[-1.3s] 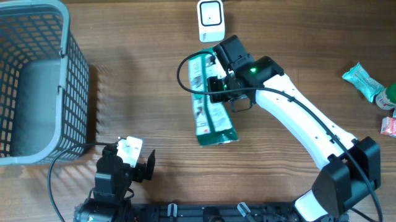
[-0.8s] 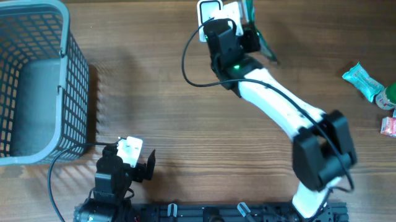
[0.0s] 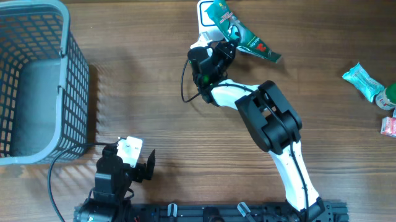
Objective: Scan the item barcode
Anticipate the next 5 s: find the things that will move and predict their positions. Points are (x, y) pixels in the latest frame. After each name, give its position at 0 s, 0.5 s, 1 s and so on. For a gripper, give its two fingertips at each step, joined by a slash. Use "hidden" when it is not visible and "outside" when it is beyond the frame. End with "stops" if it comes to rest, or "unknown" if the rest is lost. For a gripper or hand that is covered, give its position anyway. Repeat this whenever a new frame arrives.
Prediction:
green 3M glove packet: (240, 33) (277, 36) (363, 51) (387, 87) (374, 77) (369, 69) stops
left gripper: (119, 138)/(153, 149) (119, 138)/(153, 149) (119, 138)/(153, 149) (119, 138)/(153, 149) (119, 138)/(153, 149) (119, 138)/(153, 149) (119, 138)/(153, 149) (119, 138)/(153, 149) (118, 135)/(154, 144) (110, 121)/(149, 128) (104, 113)/(145, 118)
right gripper: (233, 31)/(238, 35) (268, 25)/(273, 28) (352, 20)/(358, 20) (386, 71)/(391, 72) (372, 72)/(391, 75) (342, 78)/(367, 80) (309, 96)/(336, 95) (280, 112)/(308, 109) (276, 113)/(304, 113) stops

